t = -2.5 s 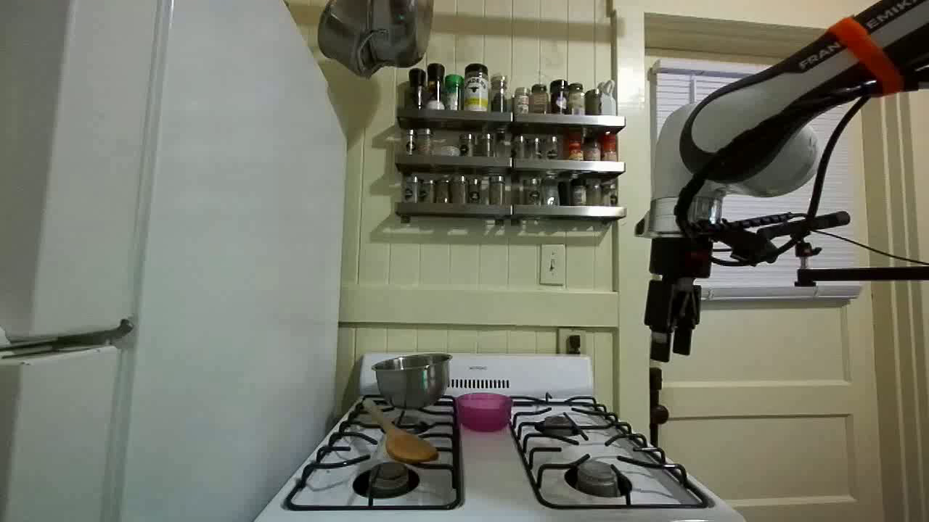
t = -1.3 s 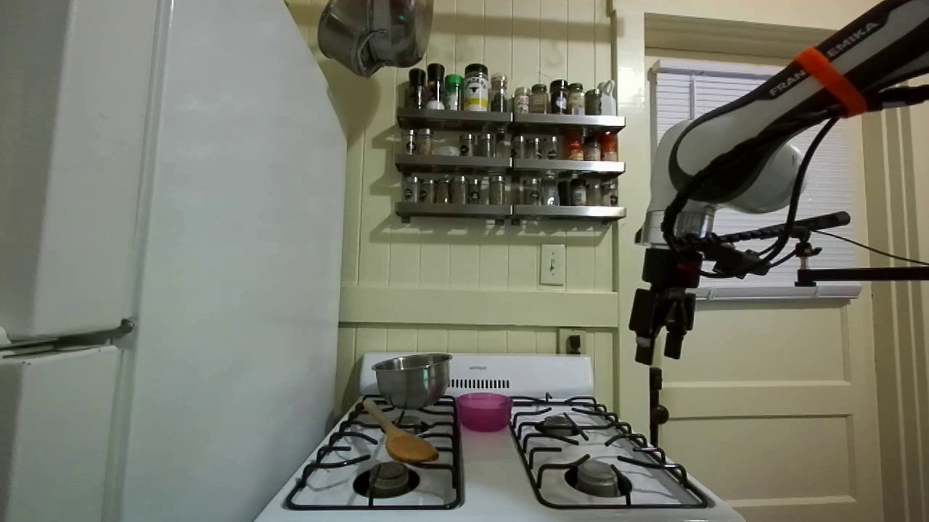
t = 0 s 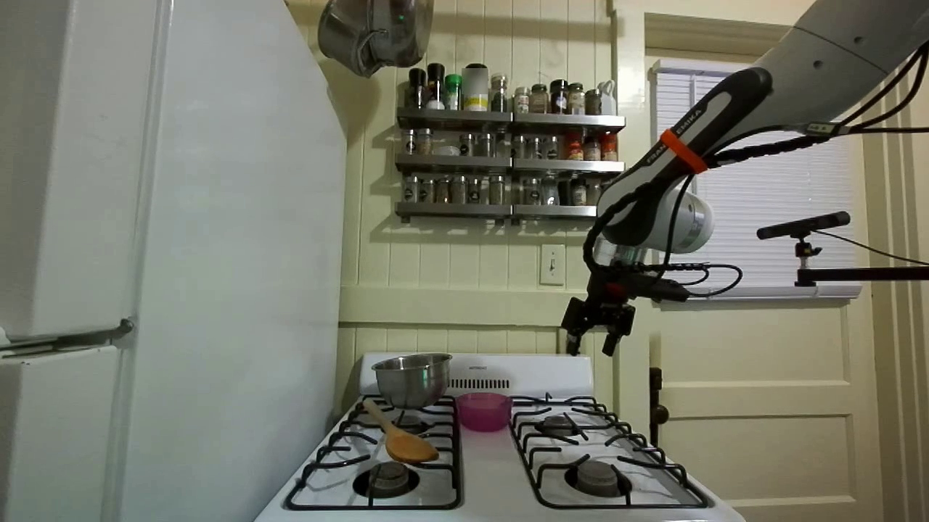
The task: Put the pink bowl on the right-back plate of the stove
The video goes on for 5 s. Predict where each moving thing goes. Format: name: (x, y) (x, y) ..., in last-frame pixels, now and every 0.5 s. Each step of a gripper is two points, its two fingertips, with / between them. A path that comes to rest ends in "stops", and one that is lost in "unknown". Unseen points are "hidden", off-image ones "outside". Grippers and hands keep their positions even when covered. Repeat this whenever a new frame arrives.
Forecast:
pink bowl: (483, 412) (483, 412) (483, 412) (483, 412) (483, 412) (483, 410) (493, 400) (530, 385) (572, 379) (595, 377) (581, 382)
gripper: (606, 355)/(573, 355) (580, 356)/(548, 355) (544, 366)/(513, 362) (521, 389)/(505, 388) (515, 402)/(505, 401) (512, 407)/(503, 406) (508, 388)/(507, 388) (550, 379)/(549, 379) (621, 375)/(619, 375) (620, 373)/(619, 373) (598, 373)/(597, 373)

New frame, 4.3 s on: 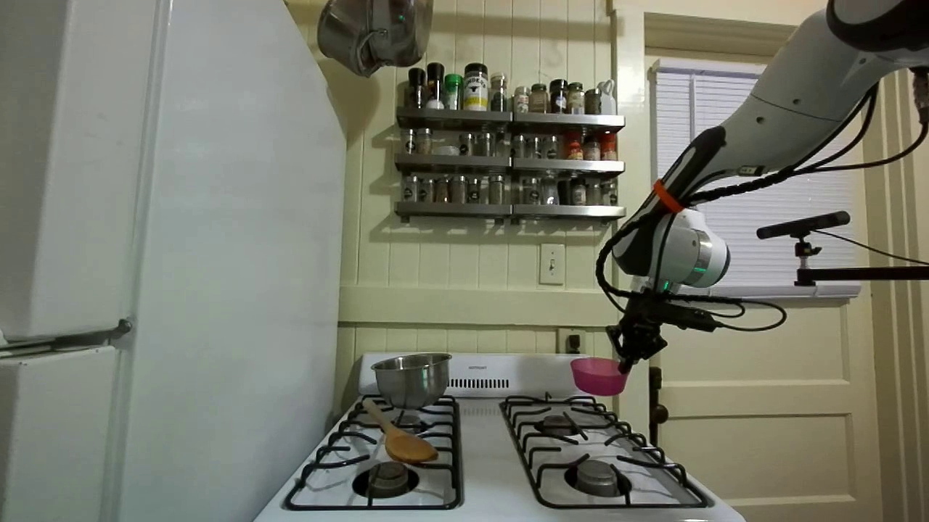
pink bowl: (599, 376) (586, 380) (572, 385) (558, 390) stops
gripper: (625, 374)/(623, 374) (605, 373)/(604, 373) (588, 381)/(587, 380) (582, 388)/(581, 388) (580, 391)/(574, 390) (592, 389)/(566, 384) (598, 384)/(565, 376) (618, 391)/(581, 386) (615, 385)/(577, 380) (615, 385)/(578, 381) (607, 389)/(571, 385)

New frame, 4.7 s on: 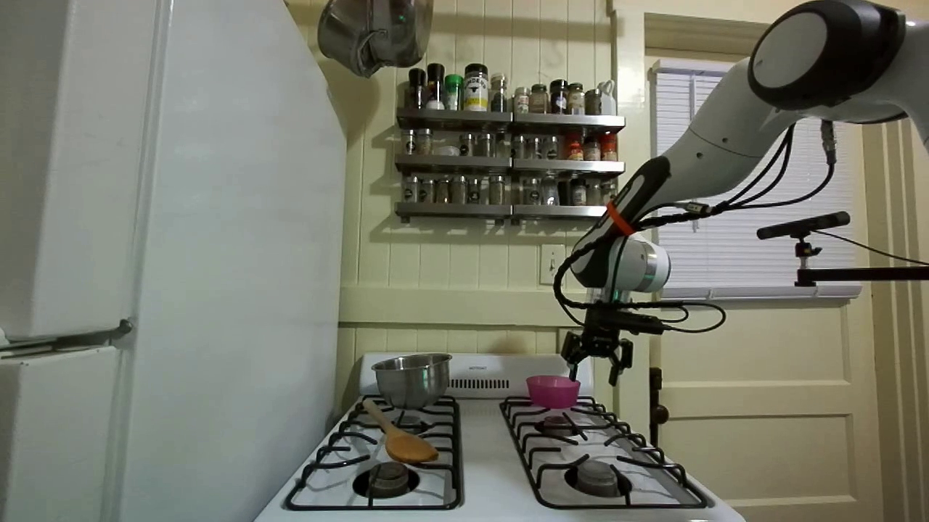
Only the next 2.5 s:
gripper: (611, 385)/(575, 382) (604, 392)/(568, 388) (605, 401)/(568, 397) (611, 404)/(573, 400) (606, 380)/(569, 377) (569, 336)/(536, 333)

